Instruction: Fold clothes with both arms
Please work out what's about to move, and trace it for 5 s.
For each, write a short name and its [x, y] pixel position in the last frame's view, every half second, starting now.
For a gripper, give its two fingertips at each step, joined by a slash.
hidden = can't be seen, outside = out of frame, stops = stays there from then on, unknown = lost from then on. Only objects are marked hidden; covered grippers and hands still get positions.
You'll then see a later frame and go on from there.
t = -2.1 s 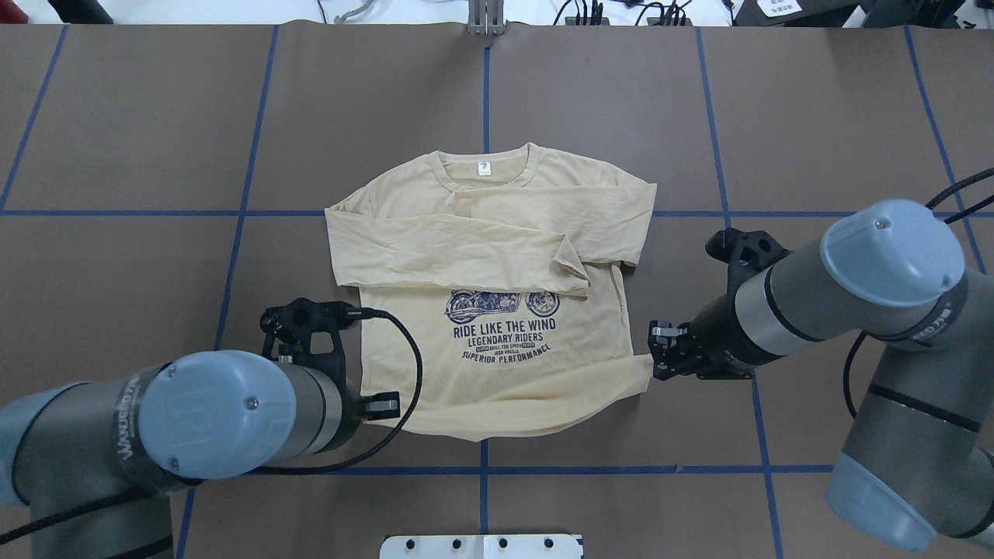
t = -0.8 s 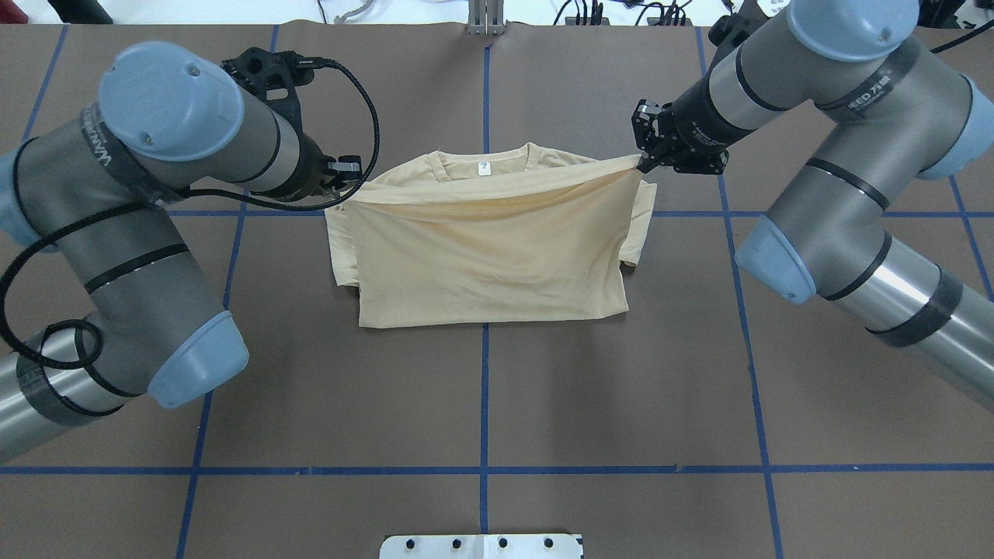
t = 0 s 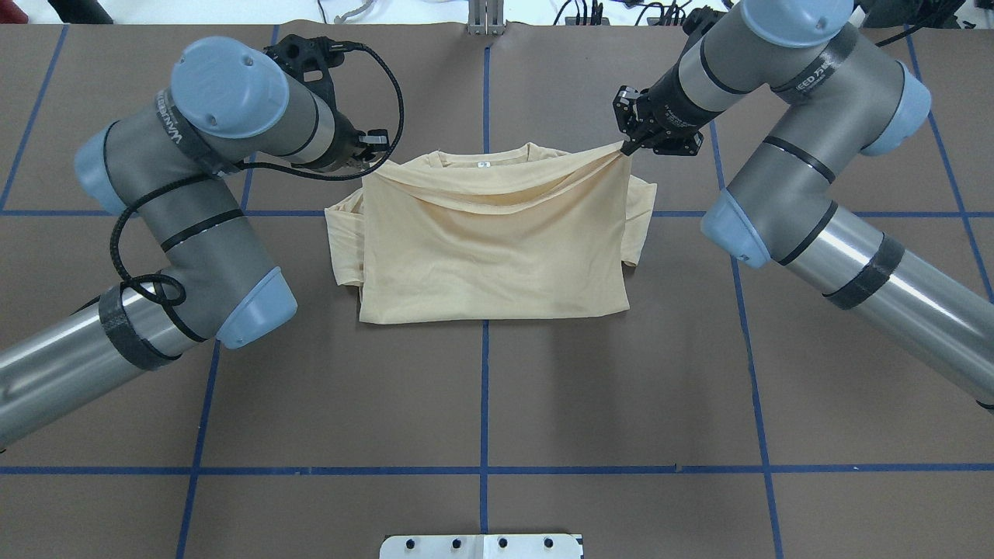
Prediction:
robot's left gripper: [363, 163]/[364, 163] [360, 157]/[361, 157] [355, 163]/[356, 163] [367, 163]/[368, 162] [383, 176]/[384, 176] [372, 179]/[387, 177] [342, 161]/[393, 154] [325, 147]/[383, 138] [308, 151]/[368, 142] stops
robot's right gripper: [625, 149]/[626, 150] [625, 148]/[625, 149] [629, 155]/[629, 155] [626, 155]/[626, 155] [615, 156]/[616, 157] [610, 160]/[615, 163] [594, 142]/[636, 165] [598, 185]/[648, 209] [584, 267]/[634, 288] [587, 285]/[637, 305] [589, 288]/[636, 307]

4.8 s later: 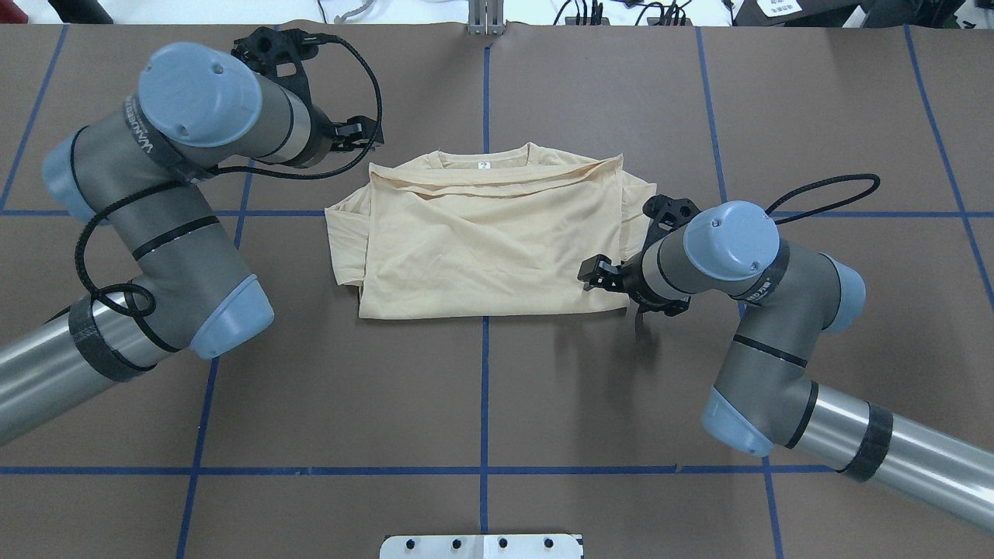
cream long-sleeved shirt: [489, 236] [489, 236] [489, 238] [485, 252] [483, 282] [487, 360] stops
robot's left gripper: [310, 155]/[370, 145] [308, 156]/[368, 147] [306, 157]/[366, 148] [302, 159]/[362, 150] [295, 163]/[355, 154] [289, 166]/[349, 158] [292, 166]/[352, 158] [328, 221]/[384, 213] [318, 269]/[369, 261] [323, 301]/[373, 294] [325, 310]/[373, 304]
robot's right gripper: [588, 287]/[637, 306] [594, 294]/[628, 307] [605, 306]/[607, 306] [587, 335]/[588, 336] [540, 424]/[542, 425] [500, 499]/[502, 499] [480, 483]/[521, 498] [507, 342]/[565, 373] [534, 267]/[591, 299] [544, 244]/[600, 277] [547, 236]/[603, 269]

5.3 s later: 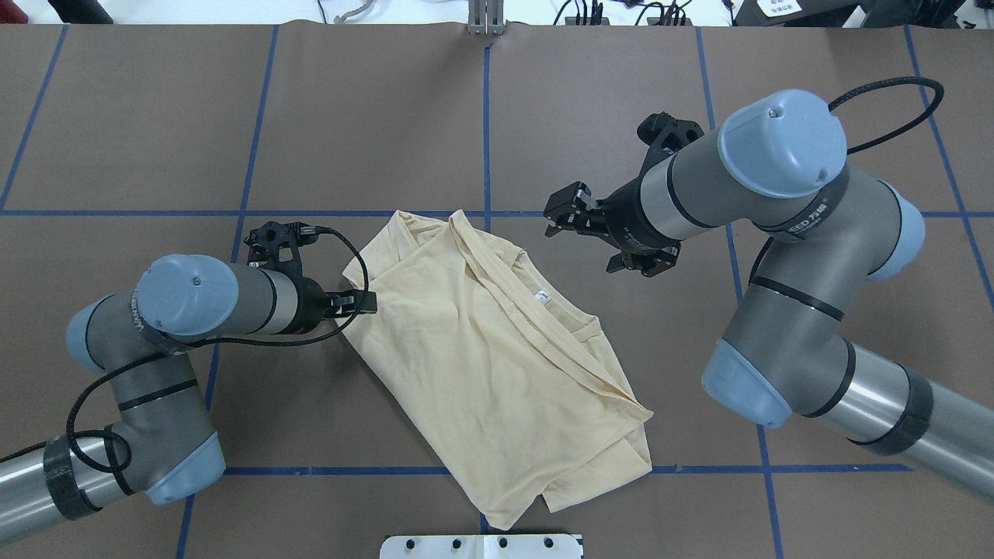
cream long-sleeved shirt: [489, 365] [489, 365] [489, 365] [490, 364] [491, 361] [488, 348] [470, 317] [458, 297] [452, 287] stops
robot's left gripper: [328, 313]/[374, 308] [332, 314]/[374, 310] [351, 312]/[358, 311] [357, 311]/[358, 311] [364, 295]/[365, 295] [373, 242]/[374, 242] [388, 191]/[390, 191] [394, 164]/[395, 164] [388, 153]/[389, 153] [362, 134]/[398, 129] [316, 137]/[369, 129]
robot's right gripper: [551, 231]/[607, 263] [553, 228]/[609, 261] [555, 226]/[611, 259] [557, 224]/[612, 257] [563, 221]/[618, 253] [569, 216]/[624, 249] [577, 216]/[631, 248] [586, 218]/[639, 250] [589, 218]/[643, 250] [592, 218]/[648, 242] [582, 224]/[642, 234]

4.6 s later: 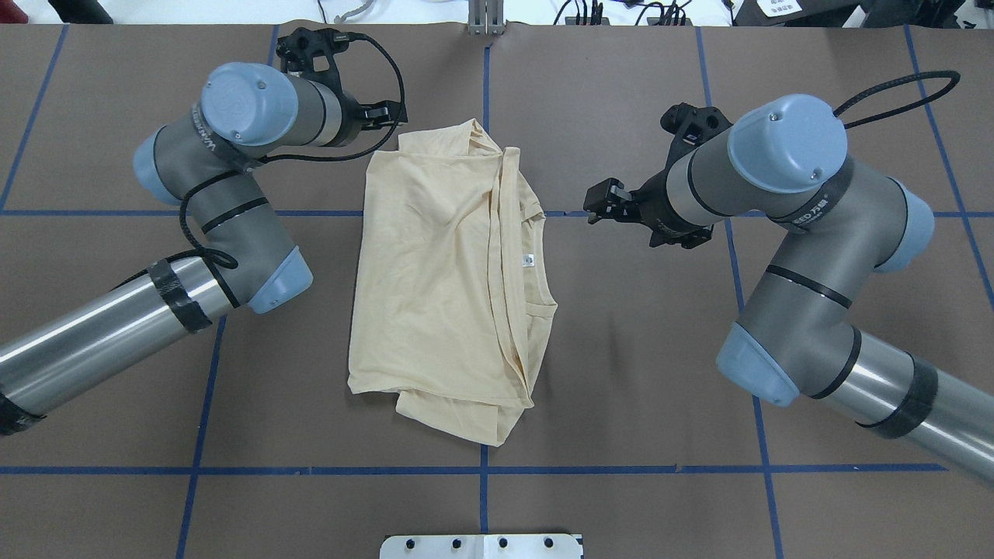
robot's left gripper: [350, 129]/[397, 122] [303, 141]/[357, 134] [273, 146]/[330, 144] [268, 151]/[325, 150] [267, 156]/[324, 154] stops
robot's right gripper: [592, 219]/[648, 240] [573, 226]/[634, 233] [521, 242]/[580, 240] [505, 273]/[561, 266] [499, 277]/[555, 269] [500, 279]/[555, 270] [502, 284]/[557, 274] [504, 287]/[558, 276] [522, 281]/[575, 269] [545, 267]/[599, 255] [543, 257]/[598, 244]

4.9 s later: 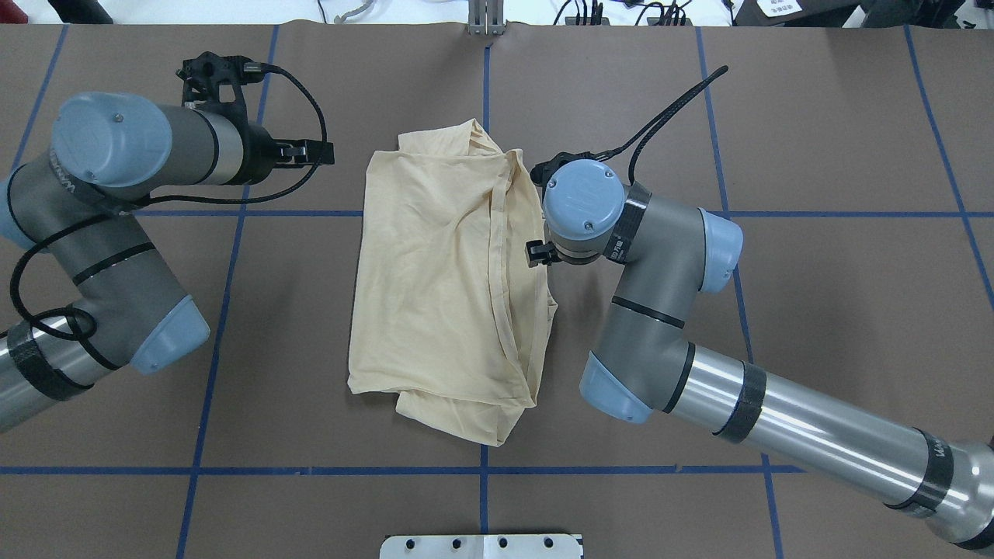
robot's right gripper: [547, 259]/[601, 246] [510, 264]/[565, 251] [483, 289]/[539, 273] [485, 287]/[530, 274] [480, 280]/[515, 270] [484, 282]/[518, 271] [493, 279]/[523, 270] [502, 269]/[529, 261] [502, 267]/[529, 258] [506, 265]/[524, 260] [507, 264]/[520, 260]

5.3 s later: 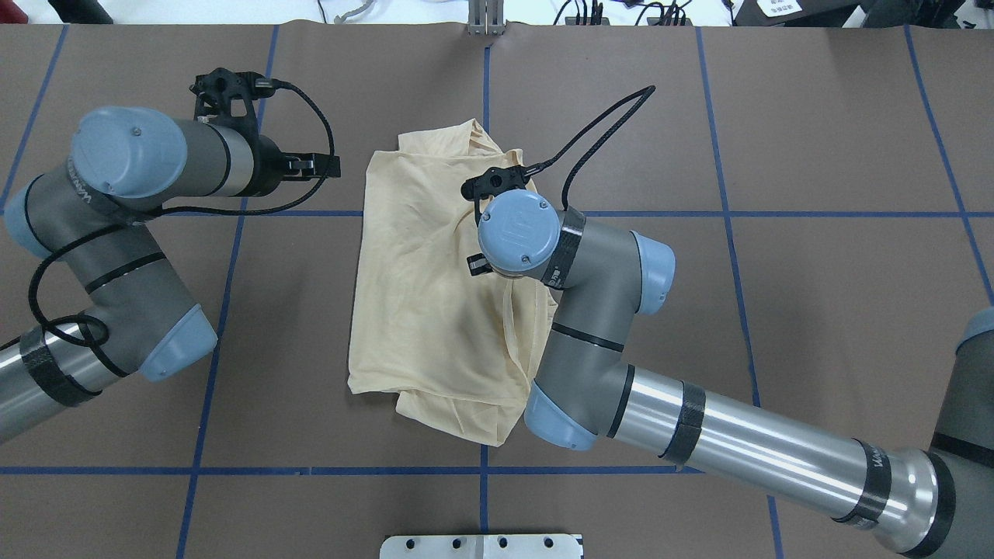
robot's right gripper: [508, 262]/[515, 259] [513, 261]/[513, 261] [526, 261]/[526, 261] [538, 260]/[538, 260] [542, 260]/[542, 260] [535, 258]/[550, 254] [507, 235]/[559, 222] [478, 190]/[527, 185] [485, 175]/[516, 179] [494, 176]/[523, 176] [503, 179]/[515, 178]

